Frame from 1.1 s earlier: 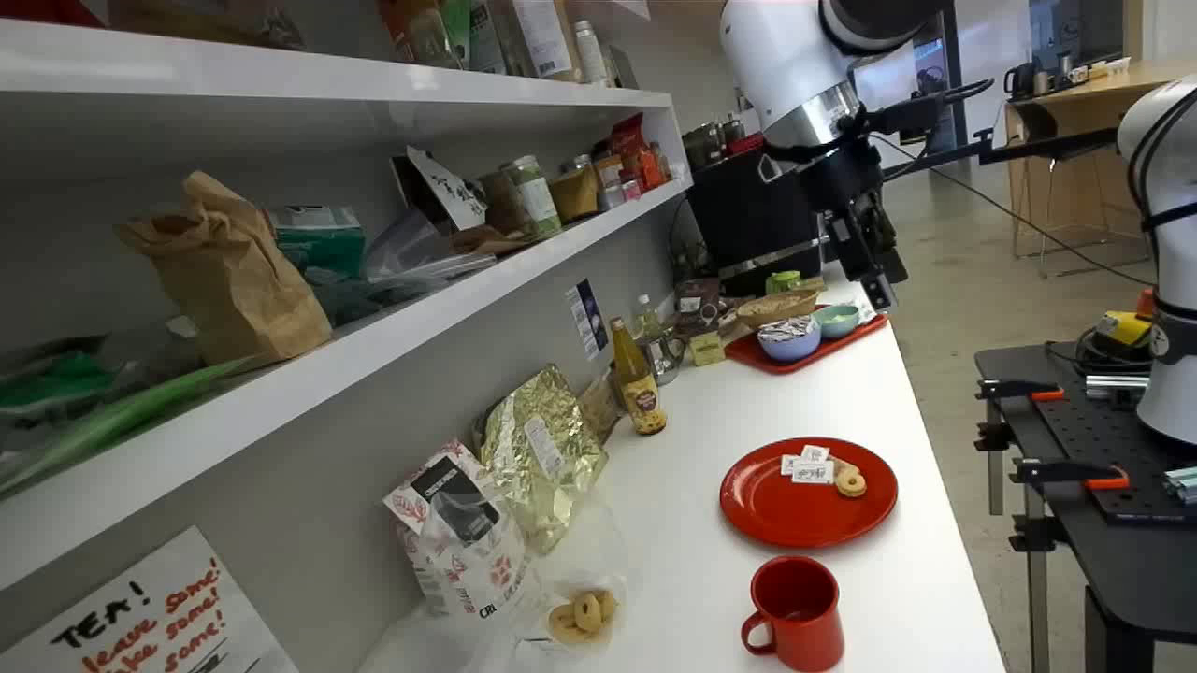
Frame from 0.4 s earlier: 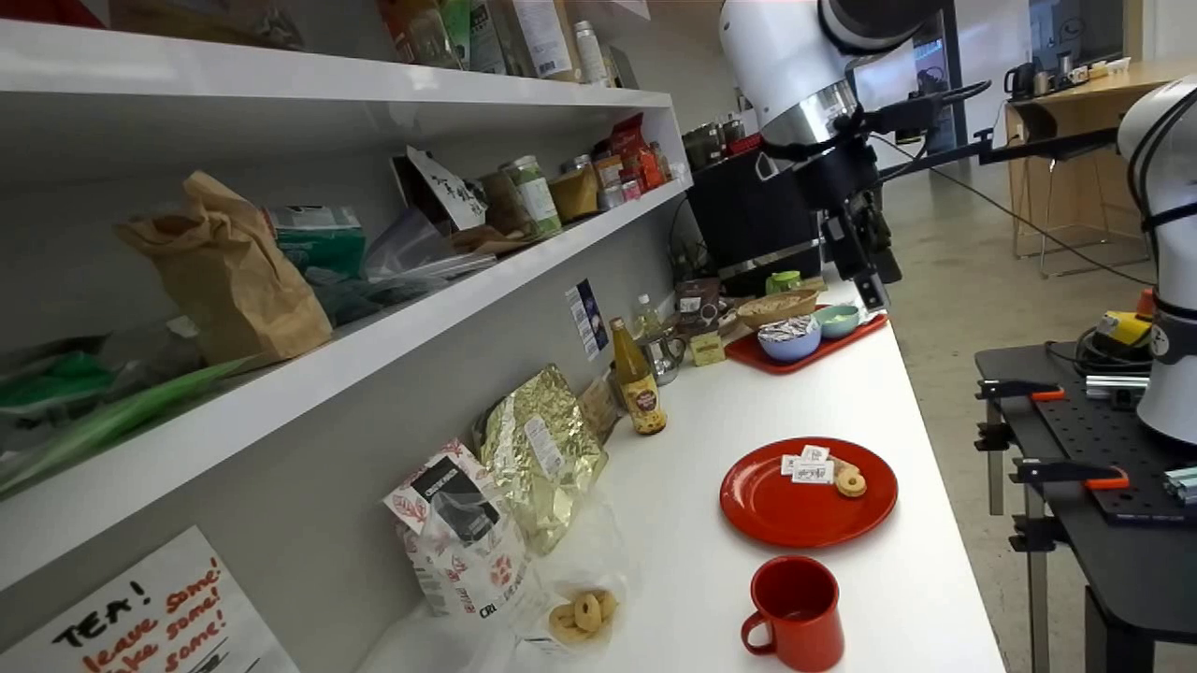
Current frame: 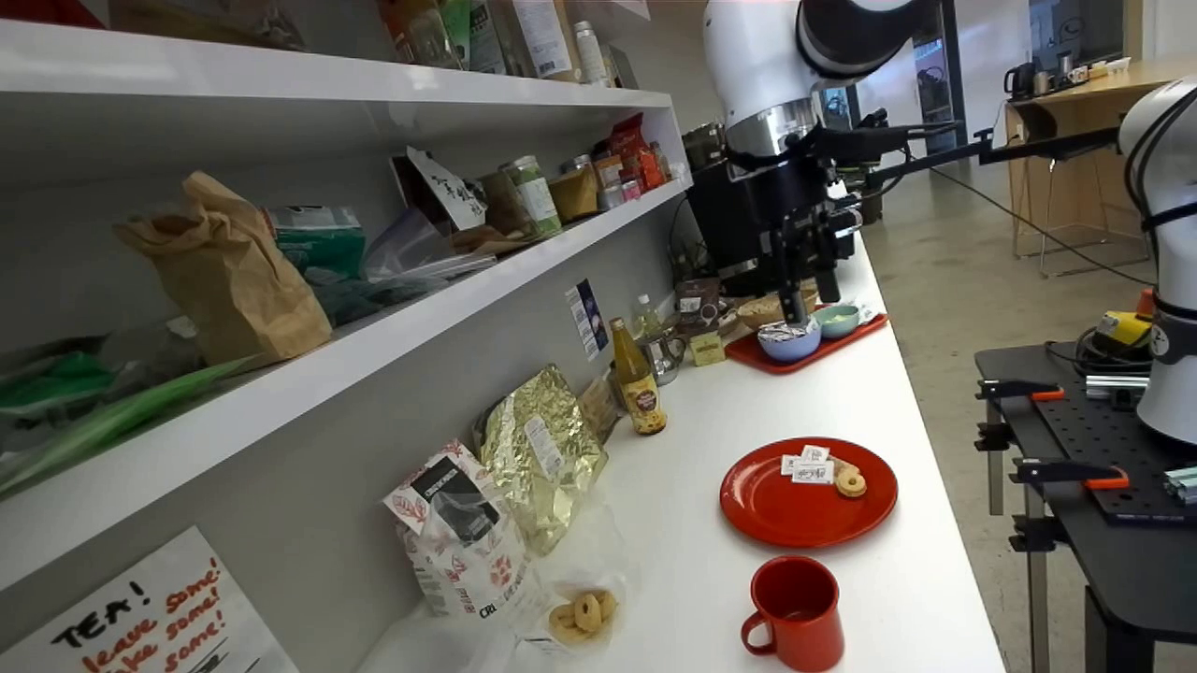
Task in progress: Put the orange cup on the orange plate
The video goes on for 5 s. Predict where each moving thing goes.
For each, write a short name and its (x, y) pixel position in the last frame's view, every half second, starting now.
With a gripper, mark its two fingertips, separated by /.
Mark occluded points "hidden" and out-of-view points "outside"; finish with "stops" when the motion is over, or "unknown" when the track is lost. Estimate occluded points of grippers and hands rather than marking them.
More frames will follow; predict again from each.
red-orange cup: (795, 613) (795, 613) (795, 613) (795, 613) (795, 613) (796, 614) (797, 616) (798, 618) (781, 598) (747, 560) (739, 513)
gripper: (829, 302)/(799, 325) (815, 383)/(774, 415) (820, 438)/(778, 478) (805, 478)/(762, 521) (812, 527)/(772, 578) (809, 530)/(770, 583) (825, 545)/(788, 603) (836, 571)/(818, 604) (825, 583)/(822, 587) (775, 535)/(772, 538) (763, 488)/(759, 491)

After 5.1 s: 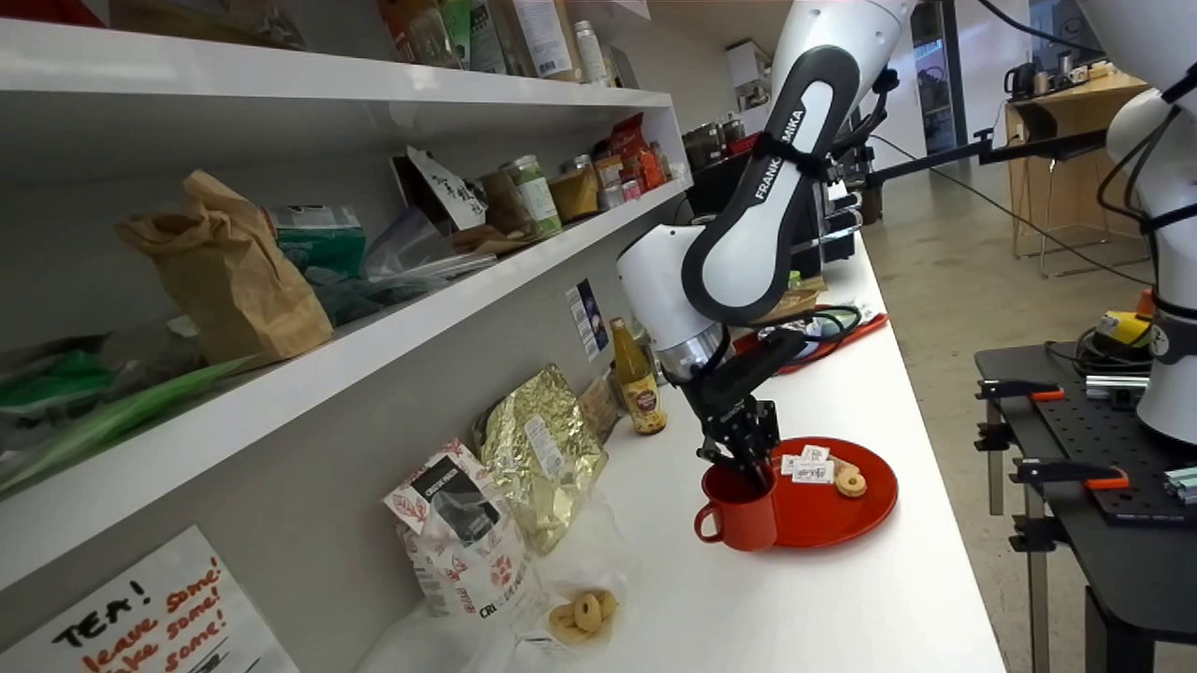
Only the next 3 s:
red-orange cup: (739, 507) (754, 484) (780, 482) (792, 486) (801, 491) stops
gripper: (766, 485)/(763, 488) (784, 462)/(781, 465) (807, 461)/(804, 464) (824, 468)/(821, 471) (832, 476)/(828, 478) (832, 475)/(828, 479) (839, 469)/(820, 484)

